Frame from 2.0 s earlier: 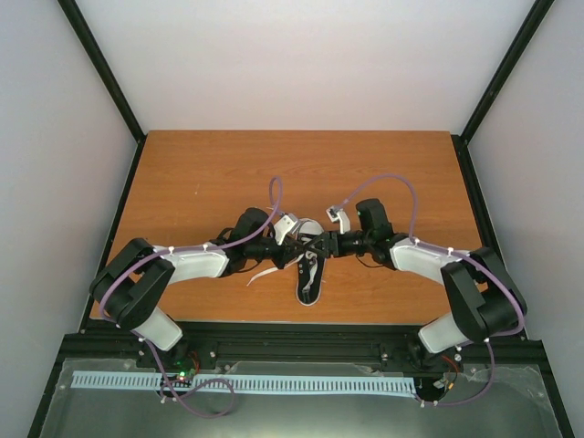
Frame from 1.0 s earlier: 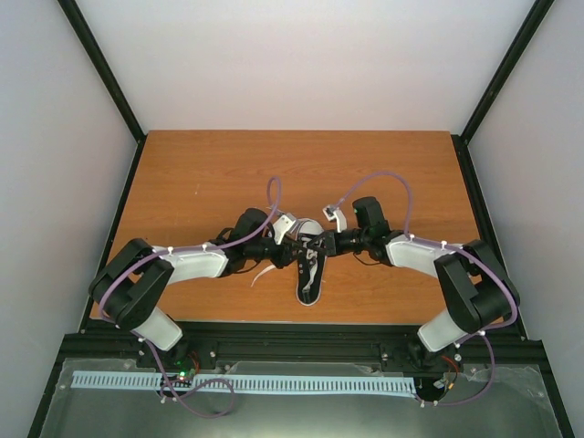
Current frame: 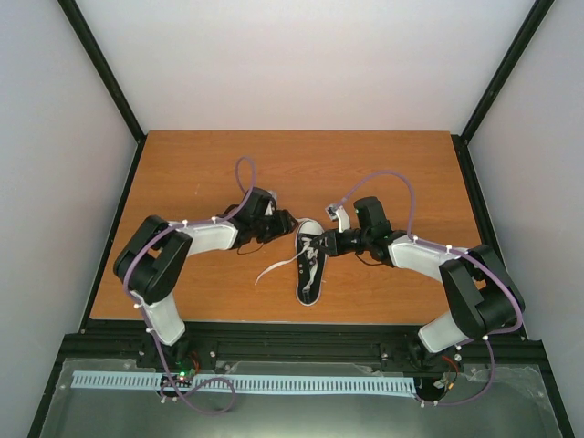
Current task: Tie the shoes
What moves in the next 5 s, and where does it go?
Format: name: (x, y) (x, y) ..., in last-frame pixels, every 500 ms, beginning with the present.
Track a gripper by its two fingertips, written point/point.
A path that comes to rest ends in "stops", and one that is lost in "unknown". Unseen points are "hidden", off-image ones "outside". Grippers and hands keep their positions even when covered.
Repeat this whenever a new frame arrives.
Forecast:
robot's left gripper: (282, 230)/(297, 224) (292, 226)/(305, 218) (298, 218)/(305, 213) (295, 214)/(295, 214) (280, 206)/(290, 203) (291, 202)/(307, 202) (284, 205)/(301, 207) (276, 228)/(292, 228) (271, 228)/(287, 231) (286, 219)/(289, 220) (269, 220)/(269, 220)

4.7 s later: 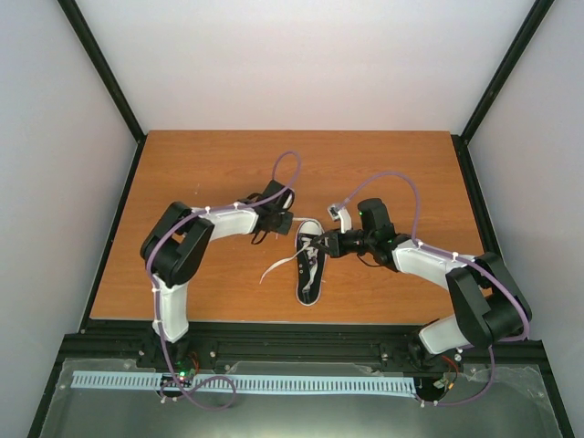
white shoelace: (302, 249) (306, 252) (310, 256) (309, 260) stops
robot's left gripper: (281, 220)/(281, 220) (263, 247)/(263, 247) (314, 280)/(314, 280) (309, 279)/(325, 286) (294, 245)/(307, 252) (303, 241)/(316, 253) (306, 245)/(315, 255) (311, 245)/(314, 248) stops
robot's right gripper: (311, 243)/(311, 243) (313, 238)/(313, 238) (314, 237)/(314, 237) (314, 236)/(314, 236) (312, 244)/(312, 244) (312, 245)/(312, 245) (311, 242)/(311, 242) (311, 241)/(311, 241) (316, 250)/(327, 249) (316, 279)/(324, 277) (314, 277)/(320, 274)

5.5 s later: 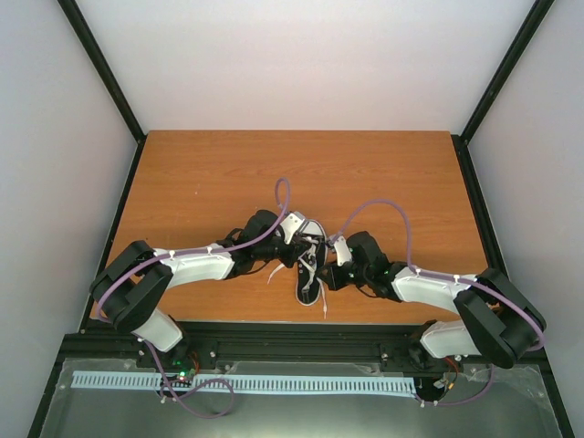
robot's left gripper: (311, 245)/(311, 246) (310, 246)/(310, 247) (309, 247)/(309, 247) (308, 248)/(308, 248) (307, 248)/(307, 248) (302, 252)/(302, 252) (301, 251)/(301, 251) (302, 266)/(304, 267) (301, 280)/(307, 285) (278, 250)/(290, 255) (298, 257)/(306, 260)
robot's right gripper: (316, 273)/(316, 273) (319, 266)/(319, 266) (313, 269)/(319, 267) (318, 268)/(318, 268) (336, 265)/(336, 265) (329, 250)/(329, 250) (316, 245)/(316, 245) (324, 255)/(324, 255) stops

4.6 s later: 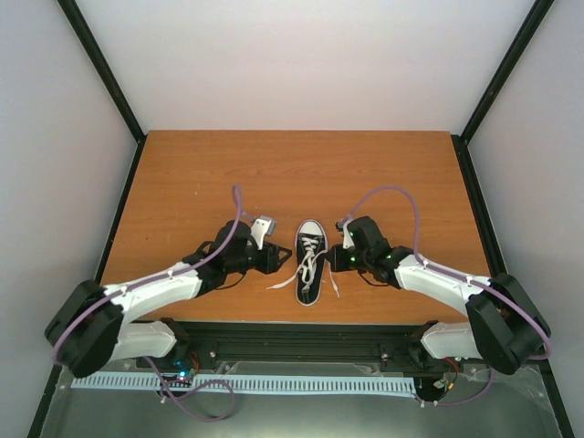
robot's left gripper: (281, 249)/(292, 253) (300, 258)/(307, 260) (305, 261)/(305, 261) (303, 251)/(304, 251) (302, 252)/(302, 252) (303, 253)/(303, 253) (304, 256)/(308, 258) (290, 245)/(298, 247) (297, 253)/(303, 255) (300, 253)/(306, 255) (302, 254)/(308, 256)
robot's right gripper: (326, 256)/(326, 256) (326, 255)/(326, 255) (326, 255)/(326, 255) (315, 254)/(315, 254) (309, 258)/(309, 258) stops

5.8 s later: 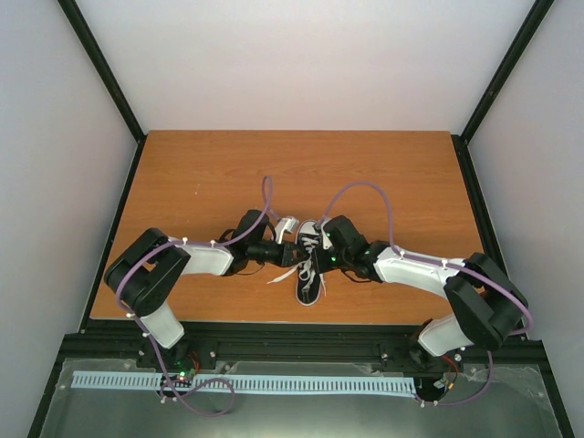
white shoelace: (304, 263) (305, 261) (305, 259) (306, 258) (306, 257) (308, 253) stops
robot's left gripper: (308, 256)/(309, 256) (306, 252)/(307, 252) (304, 252)/(304, 252) (304, 251)/(304, 251) (299, 248)/(299, 248) (293, 248)/(293, 248) (284, 246)/(284, 246) (289, 252)/(290, 252) stops
robot's right gripper: (310, 257)/(310, 257) (317, 253)/(324, 252) (315, 267)/(326, 265) (310, 274)/(318, 273) (324, 261)/(324, 261) (334, 251)/(334, 251) (338, 249)/(338, 249) (316, 236)/(318, 235) (323, 237)/(341, 237) (325, 259)/(334, 257) (320, 254)/(326, 253)

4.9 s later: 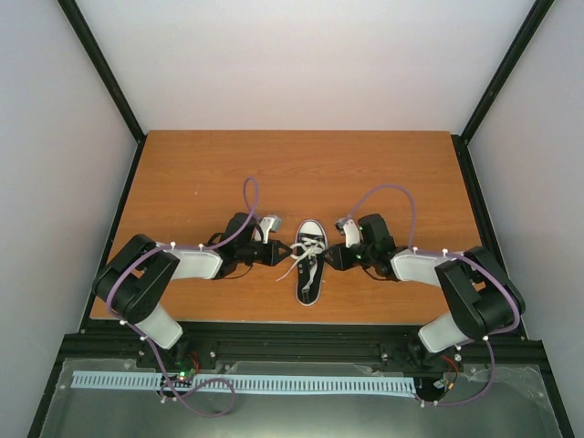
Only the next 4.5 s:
robot's left gripper: (291, 251)/(291, 251) (291, 251)/(291, 251) (293, 249)/(293, 249) (295, 244)/(296, 244) (286, 235)/(298, 239) (291, 236)/(303, 242) (299, 243)/(310, 248) (297, 241)/(308, 246) stops
robot's right gripper: (321, 256)/(328, 253) (322, 252)/(322, 252) (332, 258)/(332, 258) (324, 248)/(333, 251) (320, 249)/(330, 252) (323, 247)/(331, 250) (317, 256)/(326, 255) (315, 256)/(325, 253) (313, 257)/(322, 254) (318, 261)/(320, 261)

